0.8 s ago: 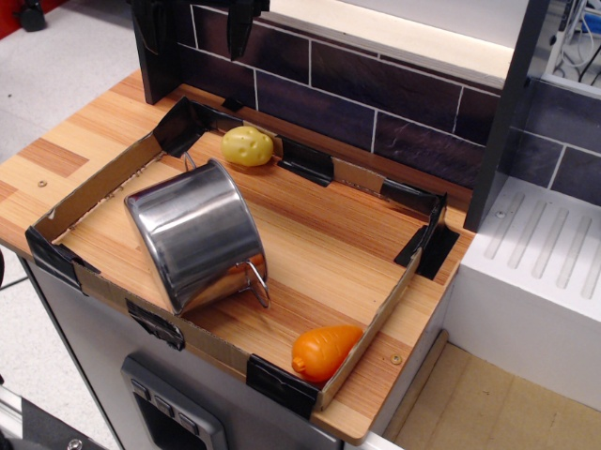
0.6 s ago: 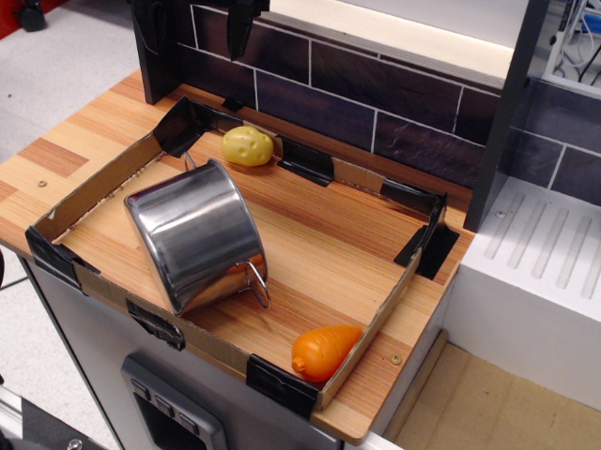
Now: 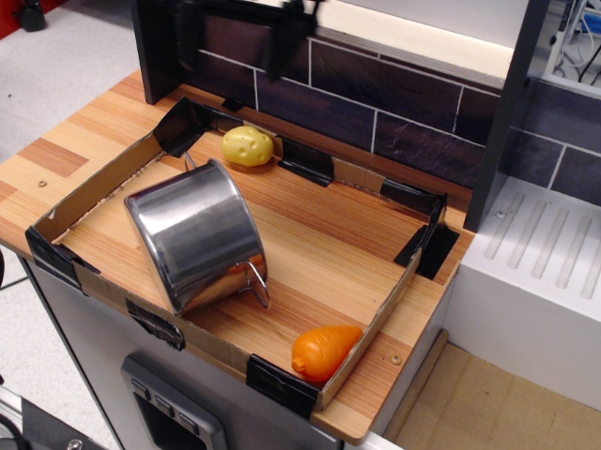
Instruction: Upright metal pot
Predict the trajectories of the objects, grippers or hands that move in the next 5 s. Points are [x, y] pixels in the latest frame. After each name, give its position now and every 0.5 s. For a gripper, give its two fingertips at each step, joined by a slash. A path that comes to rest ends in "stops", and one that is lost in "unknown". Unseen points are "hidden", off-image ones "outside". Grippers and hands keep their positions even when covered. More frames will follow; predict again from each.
metal pot: [197, 235] [197, 235] [197, 235] [197, 235] [197, 235] [198, 241] [214, 251] [208, 213] [231, 173] [250, 166] [254, 181]
black robot gripper: [187, 69]/[271, 80] [178, 85]/[258, 112] [158, 109]/[237, 137] [160, 142]/[237, 167] [159, 165]/[237, 189] [152, 190]/[233, 214] [167, 203]/[224, 215] [179, 157]/[228, 161] [194, 127]/[238, 130] [205, 128]/[247, 127] [187, 155]/[228, 153]

